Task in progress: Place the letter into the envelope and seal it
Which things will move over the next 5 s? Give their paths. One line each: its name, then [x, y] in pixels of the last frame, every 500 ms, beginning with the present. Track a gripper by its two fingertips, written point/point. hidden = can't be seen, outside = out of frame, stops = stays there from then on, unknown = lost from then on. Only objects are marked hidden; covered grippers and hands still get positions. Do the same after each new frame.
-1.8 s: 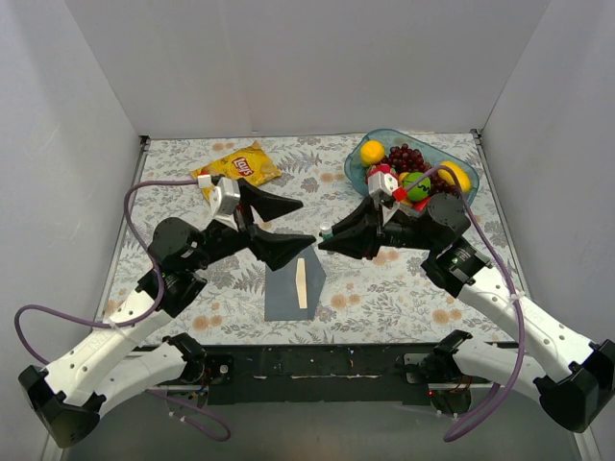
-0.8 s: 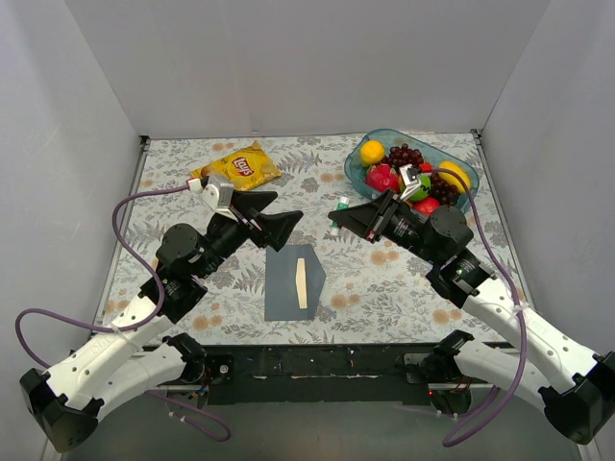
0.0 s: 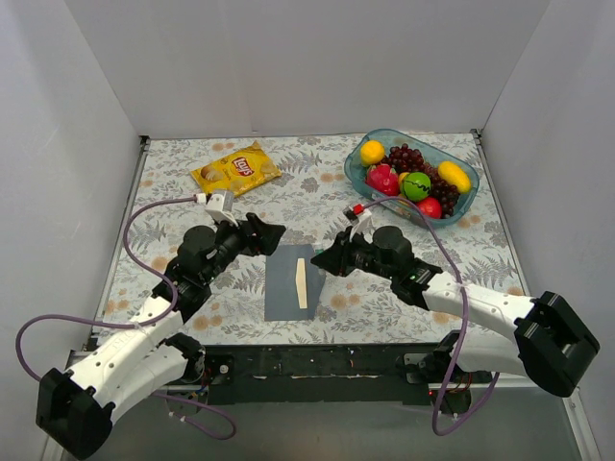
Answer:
green and white glue stick: [318, 255] [307, 254] [295, 250] [287, 260] [287, 265] [291, 270] [292, 274] [294, 272] [296, 264] [303, 263] [311, 256]
robot's left gripper: [260, 223]/[284, 226] [252, 249]/[274, 244] [253, 256]/[275, 250] [257, 250]/[279, 248] [266, 254]/[289, 256] [269, 256]/[293, 262] [272, 259]/[295, 267] [273, 260]/[296, 269] [268, 249]/[293, 253] [258, 264]/[283, 265] [266, 264]/[292, 269]
robot's right gripper: [313, 257]/[316, 255] [300, 256]/[303, 253] [287, 251]/[290, 247] [279, 262]/[280, 258] [281, 273]/[282, 268] [285, 278]/[287, 273] [287, 282]/[288, 278] [287, 284]/[289, 280] [289, 272]/[290, 267] [297, 267]/[299, 263] [301, 259]/[304, 256]

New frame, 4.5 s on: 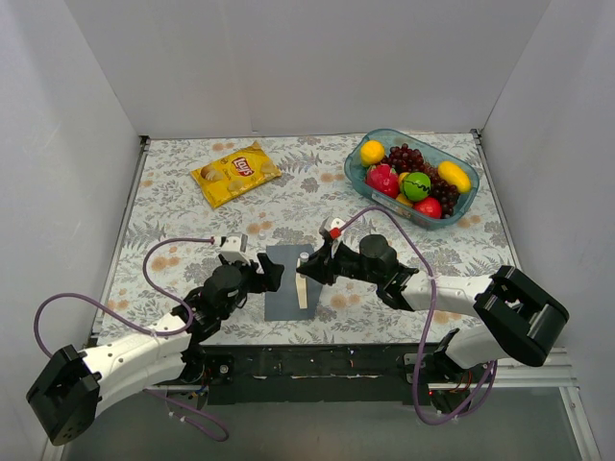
dark blue-grey envelope: [293, 282] [293, 282] [293, 282] [293, 282] [298, 279] [306, 272] [307, 270] stops
green and white glue stick: [304, 263] [312, 256] [319, 252] [322, 252] [323, 250] [326, 247] stops
robot's left gripper: [258, 264]/[283, 265] [266, 264]/[292, 269] [277, 269]/[278, 269] [277, 275]/[279, 275] [283, 280]/[285, 280] [289, 271]/[291, 271] [295, 267]/[297, 267] [284, 264]/[292, 263] [273, 276]/[283, 273] [280, 292]/[289, 290] [286, 294]/[301, 291]
robot's right gripper: [297, 267]/[299, 263] [302, 259]/[304, 255] [315, 249]/[318, 246] [317, 249]/[320, 246] [319, 246]/[322, 243] [321, 244]/[324, 241] stops

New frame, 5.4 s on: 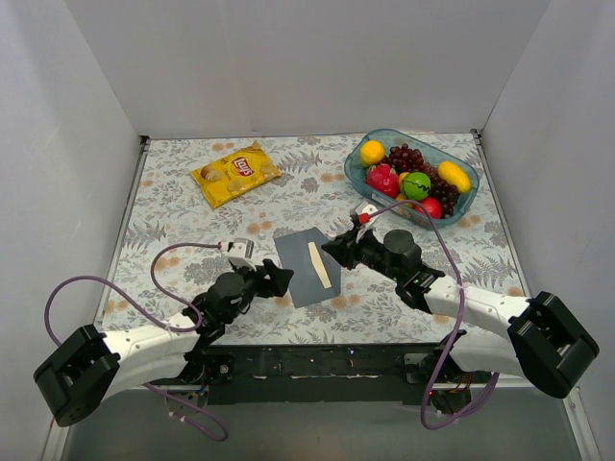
green and white glue stick: [328, 246] [328, 246] [328, 246] [330, 246] [329, 247] [323, 244] [319, 242] [313, 240] [307, 239] stops
robot's left gripper: [270, 268]/[292, 270] [275, 249]/[298, 263] [284, 258]/[305, 279] [280, 259]/[303, 280] [280, 263]/[302, 285] [286, 264]/[308, 287] stops
robot's right gripper: [324, 243]/[327, 240] [323, 244]/[326, 241] [325, 244]/[328, 241] [326, 243]/[329, 240] [325, 246]/[328, 244] [319, 242]/[322, 239] [316, 243]/[319, 240] [308, 242]/[311, 239] [300, 236]/[303, 233] stops

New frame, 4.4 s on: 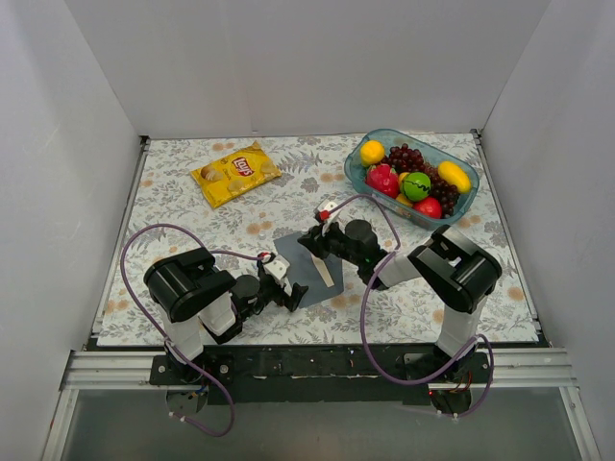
green and white glue stick: [305, 238] [305, 239] [305, 241] [305, 243] [306, 245] [306, 247] [307, 250] [307, 252] stops
robot's right gripper: [299, 237]/[302, 234] [298, 239]/[301, 236] [301, 242]/[304, 239] [300, 246]/[303, 243] [301, 248]/[304, 245] [301, 251]/[304, 248] [302, 254]/[305, 251] [303, 259]/[306, 255] stops

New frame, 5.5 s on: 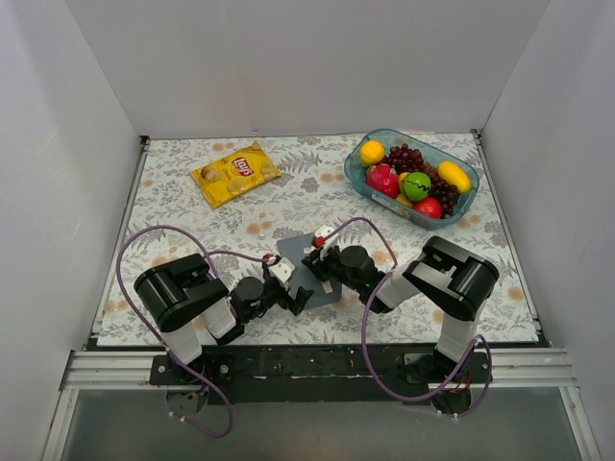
robot's left gripper: [292, 268]/[314, 290] [288, 273]/[310, 294] [290, 271]/[312, 292] [291, 270]/[313, 290] [292, 269]/[313, 290] [293, 272]/[314, 292] [298, 282]/[318, 303] [288, 273]/[311, 294] [289, 272]/[312, 294] [291, 274]/[314, 294] [294, 274]/[316, 294]

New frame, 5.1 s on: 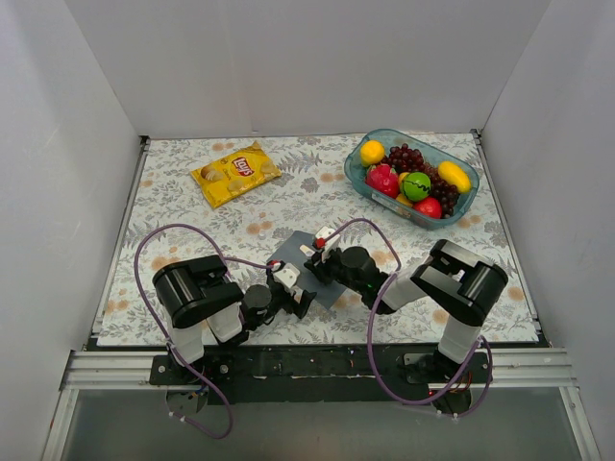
green and white glue stick: [309, 259] [314, 261] [320, 264] [319, 262] [308, 253] [302, 242] [300, 241] [303, 245] [308, 249] [314, 253] [319, 256]
robot's right gripper: [306, 263]/[309, 259] [310, 265]/[313, 261] [317, 269]/[320, 265] [316, 263]/[319, 260] [304, 255]/[307, 252] [298, 244]/[301, 240] [296, 245]/[298, 241] [300, 249]/[303, 246] [305, 253]/[308, 250] [310, 258]/[314, 254] [315, 261]/[318, 258]

